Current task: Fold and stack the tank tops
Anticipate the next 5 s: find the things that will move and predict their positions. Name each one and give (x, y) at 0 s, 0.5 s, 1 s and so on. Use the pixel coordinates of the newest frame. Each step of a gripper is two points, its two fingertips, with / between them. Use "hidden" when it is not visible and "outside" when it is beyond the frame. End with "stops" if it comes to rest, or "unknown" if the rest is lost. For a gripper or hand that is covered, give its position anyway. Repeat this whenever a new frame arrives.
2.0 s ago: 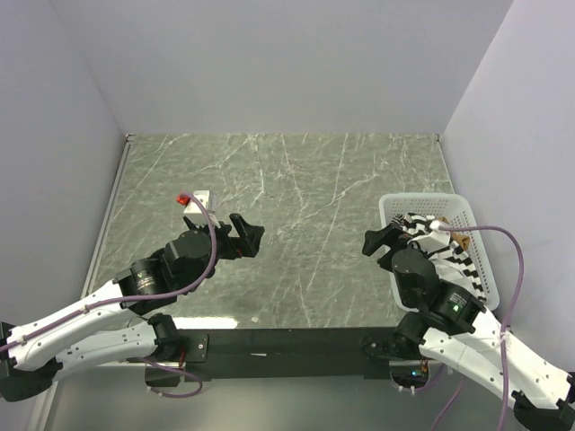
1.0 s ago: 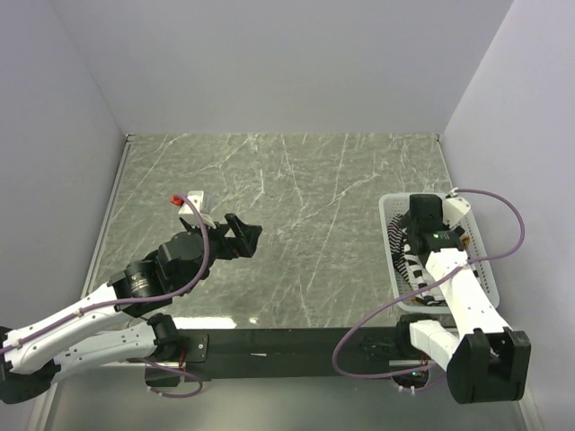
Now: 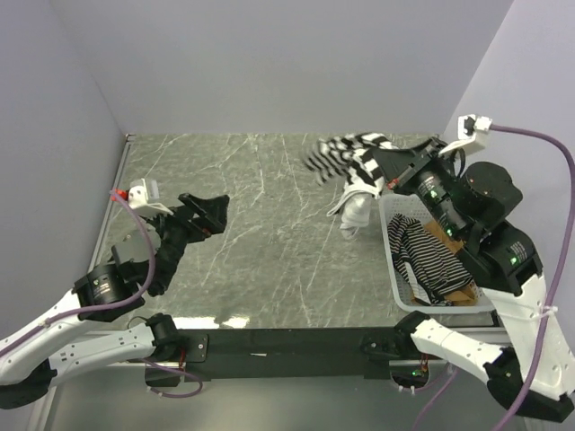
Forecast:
wide-striped black and white tank top: (352, 171) (279, 233) (279, 233) (279, 233) (273, 220) (258, 226) (260, 229) (261, 230) (261, 230) (275, 230) (285, 231)
robot's left gripper: (198, 203)/(228, 196) (212, 218)/(241, 210) (197, 248)/(215, 237) (204, 239)/(218, 230) (221, 233)/(221, 233) (277, 274)/(277, 274) (254, 226)/(264, 221) (182, 231)/(194, 220) (170, 235)/(181, 224) (186, 242)/(195, 233) (219, 258)/(231, 252)
robot's right gripper: (372, 149)/(372, 149) (323, 217)/(345, 222) (298, 270)/(315, 270) (293, 258)/(307, 262) (307, 234)/(309, 235) (282, 179)/(296, 182) (306, 202)/(323, 206) (299, 280)/(315, 281) (291, 284)/(298, 284) (333, 268)/(333, 268) (354, 255)/(354, 255)

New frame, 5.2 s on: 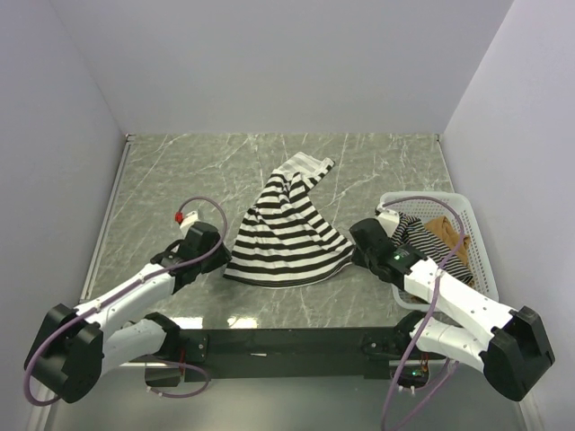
wide-striped black and white tank top: (287, 232) (289, 231) (291, 230) (287, 221) (275, 202) (270, 171) (255, 125) (272, 168) (283, 221) stops
robot's left gripper: (217, 260)/(229, 253) (223, 270)/(233, 266) (234, 267)/(242, 265) (241, 237)/(241, 237) (168, 161)/(168, 161) (201, 109)/(201, 109) (179, 30)/(179, 30) (213, 218)/(213, 218) (209, 233)/(217, 225) (196, 196)/(202, 188) (180, 174)/(186, 166)
robot's right gripper: (358, 253)/(358, 253) (360, 249)/(360, 249) (361, 245)/(361, 245) (359, 229)/(359, 229) (397, 165)/(397, 165) (354, 115)/(354, 115) (329, 53)/(329, 53) (341, 232)/(343, 233) (339, 237)/(353, 242) (233, 269)/(241, 267) (214, 288)/(222, 285)

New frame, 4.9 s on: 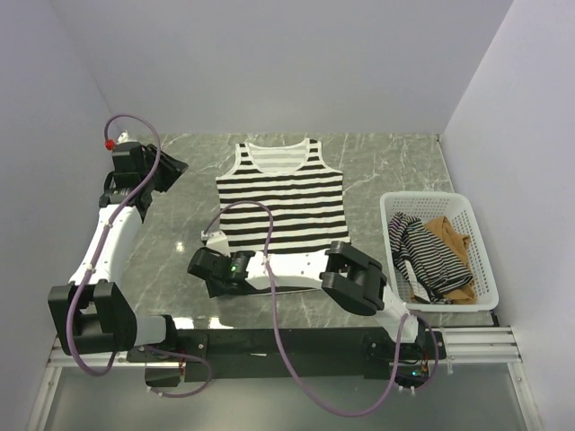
wide-striped black and white tank top: (283, 221) (283, 221) (287, 224) (291, 228) (292, 229) (287, 233) (272, 240) stops
robot's left gripper: (180, 173)/(186, 165) (182, 176)/(188, 168) (192, 196)/(199, 188) (208, 216)/(216, 208) (214, 208)/(219, 203) (208, 208)/(208, 208) (193, 198)/(193, 198) (233, 189)/(233, 189) (249, 192)/(249, 192) (243, 184)/(247, 182) (233, 197)/(233, 197)
robot's right gripper: (214, 288)/(222, 285) (210, 285)/(218, 282) (238, 297)/(238, 297) (246, 307)/(246, 307) (249, 306)/(249, 306) (244, 313)/(244, 313) (220, 316)/(220, 316) (259, 311)/(259, 311) (272, 314)/(272, 314) (276, 300)/(285, 299) (252, 307)/(255, 306)

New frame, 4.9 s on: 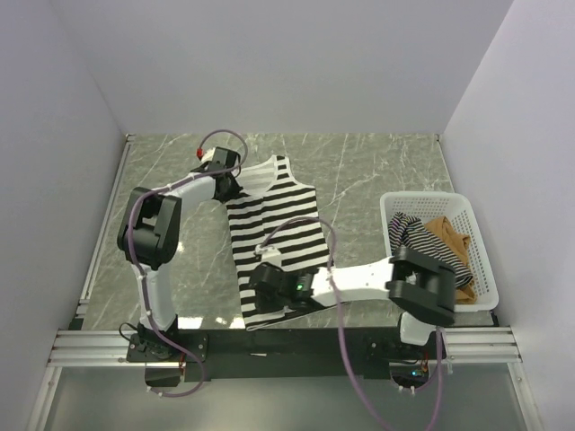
wide-striped black and white tank top: (279, 243) (257, 239) (257, 239) (257, 239) (257, 239) (261, 241) (265, 244) stops
robot's left gripper: (234, 195)/(234, 195) (220, 179)/(222, 177) (218, 142)/(229, 134) (256, 172)/(262, 168) (273, 221)/(280, 219) (292, 252)/(300, 251) (299, 301)/(306, 303) (296, 321)/(306, 325) (290, 322)/(299, 325) (301, 324)/(301, 324) (283, 312)/(283, 312)
robot's right gripper: (256, 305)/(260, 304) (205, 310)/(209, 308) (217, 269)/(231, 264) (306, 199)/(318, 202) (304, 195)/(311, 197) (310, 199)/(310, 199) (328, 216)/(328, 216) (330, 216)/(330, 216) (331, 216)/(331, 216) (336, 215)/(336, 215) (338, 213)/(338, 213)

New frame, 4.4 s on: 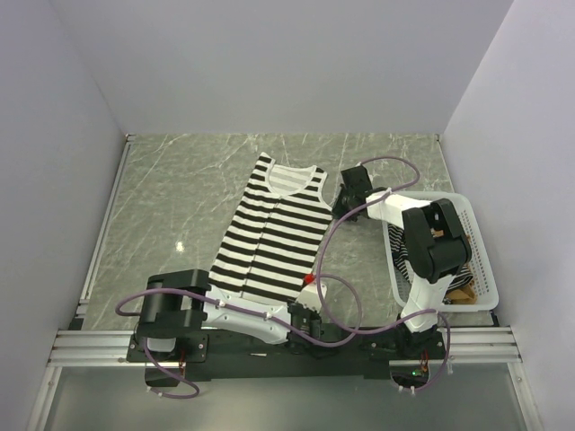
wide-striped black and white tank top: (269, 243) (267, 244) (266, 245) (265, 246) (264, 246) (264, 246) (264, 246) (264, 246) (260, 246) stops
robot's left gripper: (297, 325)/(297, 325) (291, 313)/(291, 313) (267, 313)/(267, 313) (261, 316)/(261, 316) (263, 317)/(263, 317) (263, 317)/(263, 317) (263, 317)/(263, 317) (261, 316)/(261, 316) (250, 315)/(250, 315) (237, 314)/(237, 314) (231, 313)/(231, 313)
robot's right gripper: (334, 215)/(334, 215) (340, 215)/(340, 215) (311, 192)/(311, 192) (308, 200)/(308, 200) (300, 206)/(304, 206) (304, 207)/(309, 207) (307, 208)/(310, 209) (311, 208)/(311, 208) (295, 192)/(295, 192) (290, 197)/(290, 197) (286, 196)/(286, 196)

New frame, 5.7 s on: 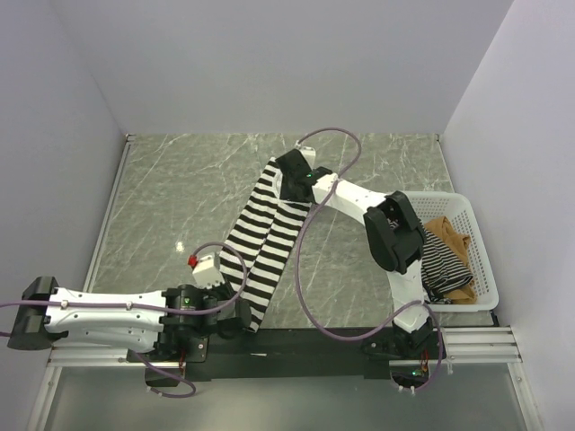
wide-striped black and white tank top: (257, 246) (258, 245) (261, 242) (266, 236) (267, 234) (267, 233) (281, 239) (283, 241) stops
robot's left gripper: (234, 300)/(239, 299) (248, 254)/(251, 253) (260, 221)/(263, 220) (261, 206)/(267, 204) (216, 251)/(223, 246) (204, 276)/(210, 269) (247, 291)/(250, 289) (243, 307)/(257, 297) (251, 318)/(261, 314) (254, 319)/(255, 319) (259, 319)/(259, 319)
robot's right gripper: (287, 195)/(298, 197) (303, 200)/(310, 201) (311, 187)/(311, 187) (322, 164)/(329, 166) (315, 162)/(329, 166) (301, 278)/(313, 278) (312, 282)/(324, 283) (320, 306)/(333, 307) (314, 314)/(325, 315) (314, 316)/(329, 317) (324, 309)/(336, 312)

